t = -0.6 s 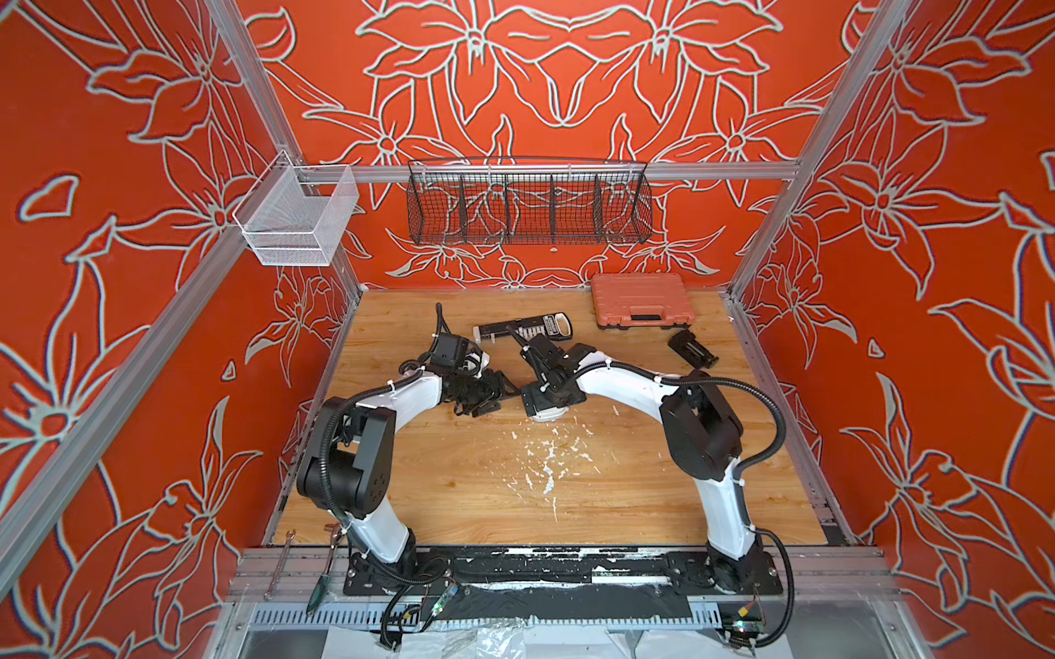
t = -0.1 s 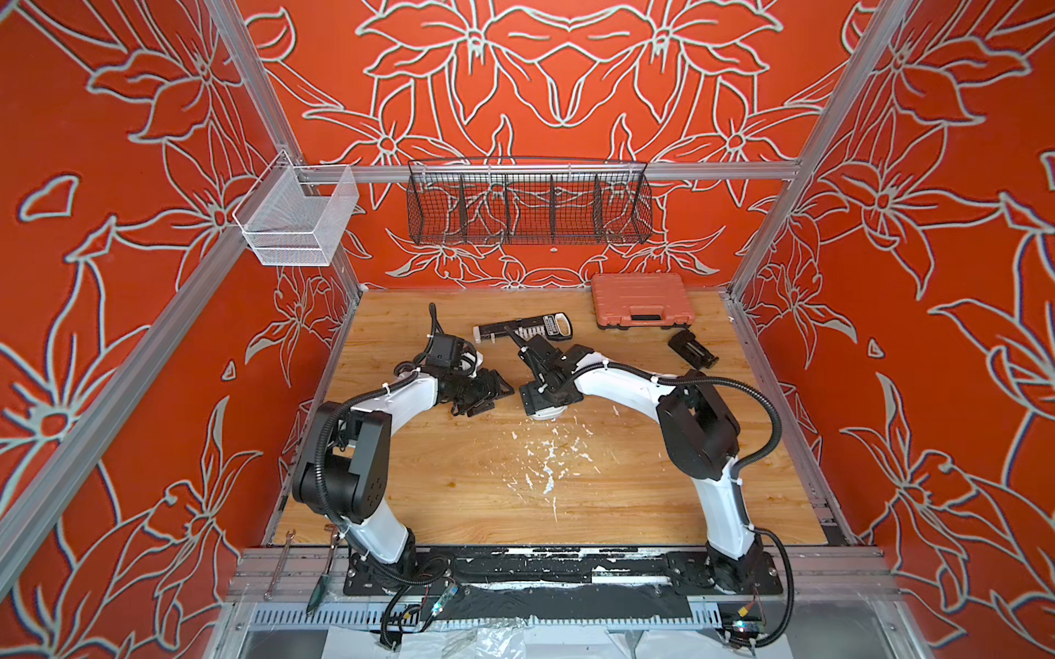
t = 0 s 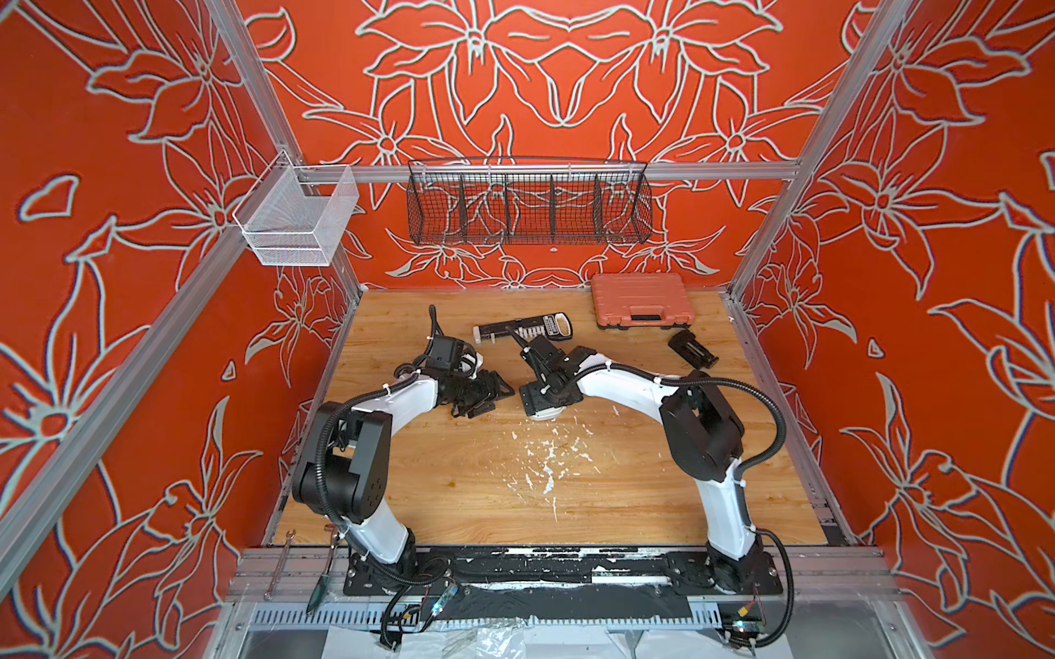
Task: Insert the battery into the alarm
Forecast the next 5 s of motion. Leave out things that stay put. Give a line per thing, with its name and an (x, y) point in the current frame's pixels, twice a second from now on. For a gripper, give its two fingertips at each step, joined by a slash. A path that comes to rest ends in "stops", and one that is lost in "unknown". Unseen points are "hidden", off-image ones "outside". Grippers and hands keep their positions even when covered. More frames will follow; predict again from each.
white alarm clock: (547, 404) (537, 408) (526, 413) (524, 414) (520, 416) stops
right gripper: (529, 412)/(523, 392) (524, 413)/(517, 396) (519, 415)/(512, 400) (520, 414)/(512, 400) (533, 443)/(519, 429) (545, 482)/(524, 468) (539, 471)/(518, 458) stops

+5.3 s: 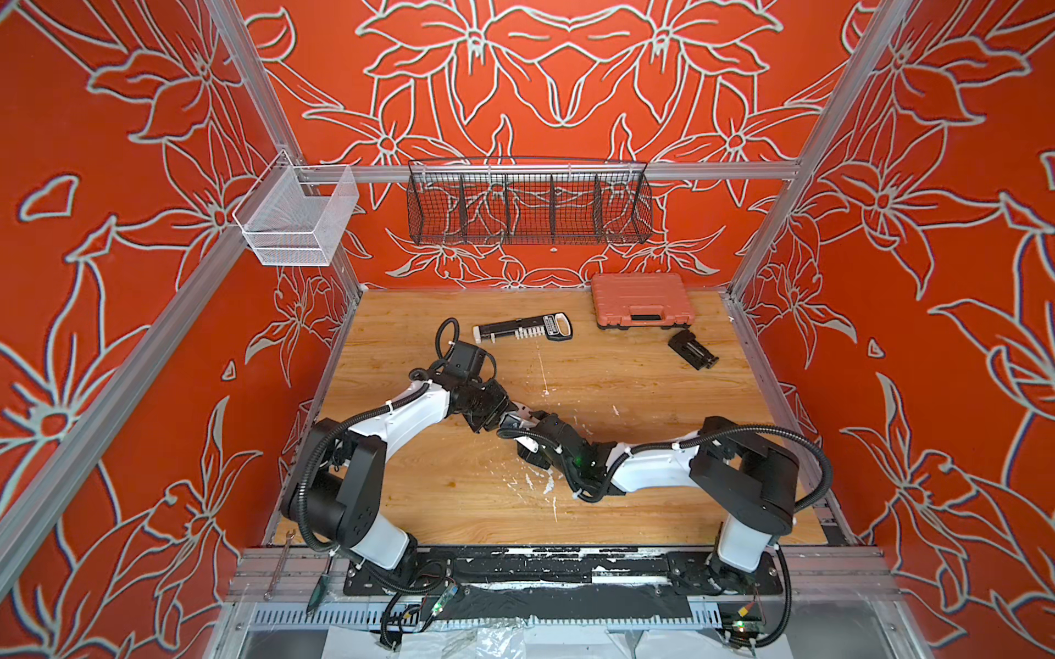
left gripper: (518, 407)/(501, 425) (521, 405)/(503, 425) (501, 382)/(483, 405) (497, 387)/(478, 405) (500, 404)/(479, 423) (509, 410)/(491, 428) (516, 408)/(496, 426) (523, 399)/(503, 412) stops
right gripper: (539, 466)/(519, 453) (539, 466)/(521, 451) (554, 463)/(531, 445) (552, 436)/(528, 421) (544, 426)/(524, 420) (543, 422)/(525, 416) (544, 415)/(530, 407) (546, 408)/(533, 397) (554, 406)/(541, 394) (565, 408)/(551, 394) (575, 410)/(562, 394)

